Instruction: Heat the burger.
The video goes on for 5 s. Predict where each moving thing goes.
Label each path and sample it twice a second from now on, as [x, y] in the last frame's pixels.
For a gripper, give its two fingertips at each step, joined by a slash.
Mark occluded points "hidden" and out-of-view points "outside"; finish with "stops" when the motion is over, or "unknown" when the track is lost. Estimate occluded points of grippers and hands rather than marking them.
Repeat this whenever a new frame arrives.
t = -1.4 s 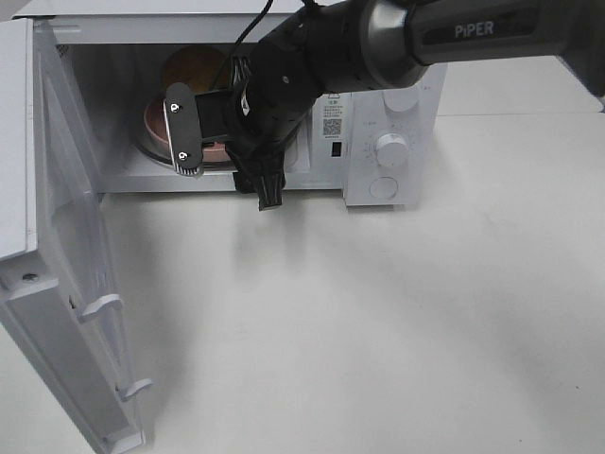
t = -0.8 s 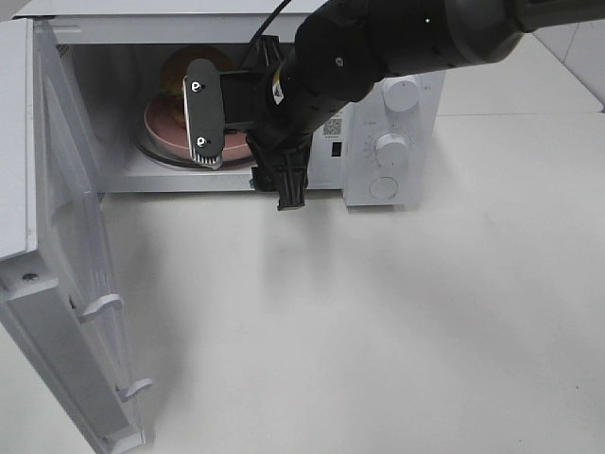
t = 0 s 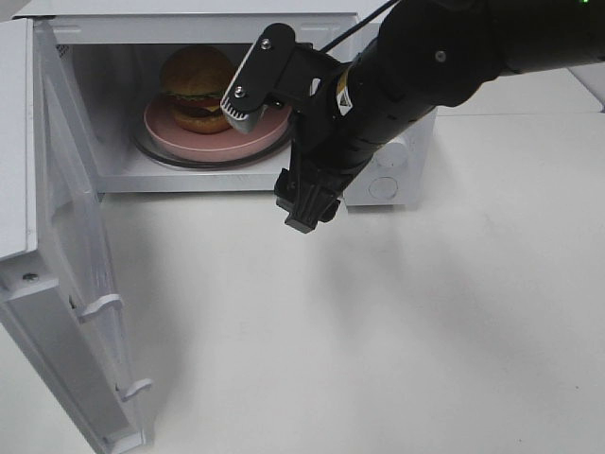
right gripper: [281, 192]/[299, 137] [346, 227]/[364, 176] [411, 261]/[429, 215] [476, 296]/[493, 253] outside outside outside outside outside outside outside

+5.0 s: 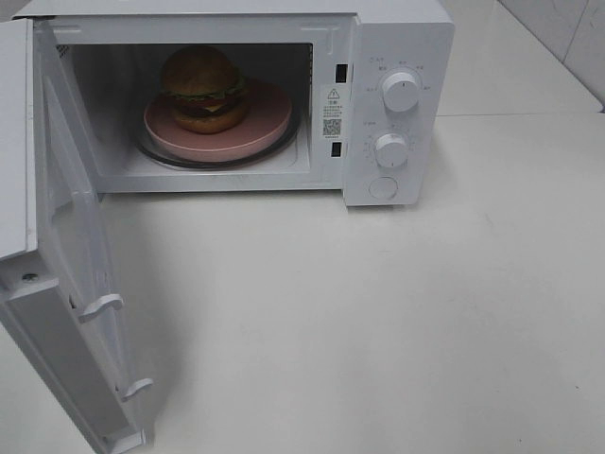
white microwave door: [62, 232] [62, 232] [62, 232] [62, 232] [62, 232] [62, 232] [83, 215] [134, 172] [185, 130] [195, 122] [194, 117]
left gripper: outside outside outside outside outside outside outside outside [189, 137]/[198, 138] [242, 112]/[250, 114] [283, 103]/[292, 105]

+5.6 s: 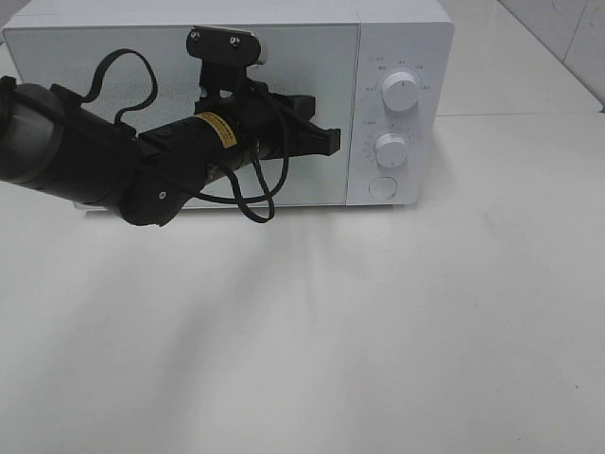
left gripper: [303, 101]/[312, 103] [311, 150]/[320, 153] [318, 200]/[328, 203] [252, 209]/[263, 213] outside outside outside outside outside outside outside

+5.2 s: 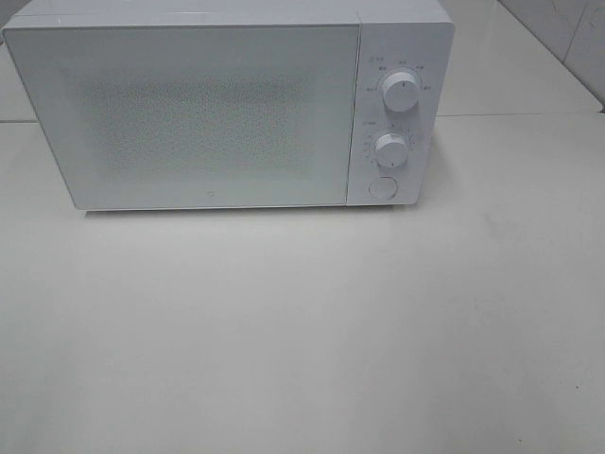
right gripper: outside outside outside [535, 113]/[579, 87] [535, 135]/[579, 130] [489, 153]/[547, 158] [438, 167]/[510, 174] [404, 157]/[470, 162] [365, 150]/[429, 153] [361, 145]/[423, 149] [358, 147]/[418, 150]

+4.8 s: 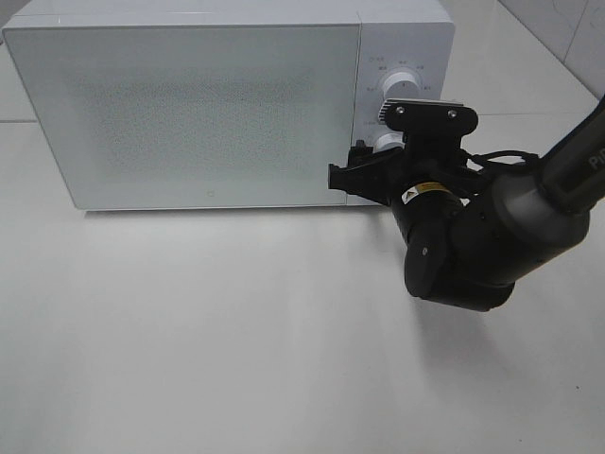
right gripper: [360, 144]/[420, 148] [356, 149]/[416, 152] [358, 147]/[415, 150] [366, 147]/[411, 149] [372, 147]/[407, 149] [377, 143]/[404, 153] [381, 138]/[401, 160] [387, 133]/[392, 165] [391, 133]/[386, 165] stops

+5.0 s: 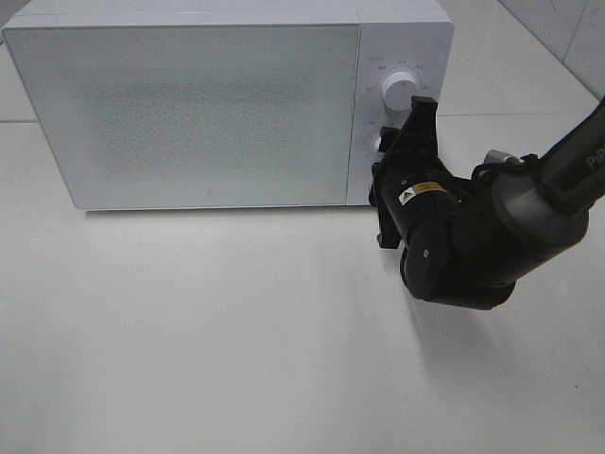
right gripper: [391, 133]/[386, 165] [394, 126]/[386, 172] [394, 123]/[388, 182] [376, 151]/[396, 182] [356, 200]/[388, 191] [379, 242]/[420, 209] [422, 265]/[473, 224] outside outside outside outside

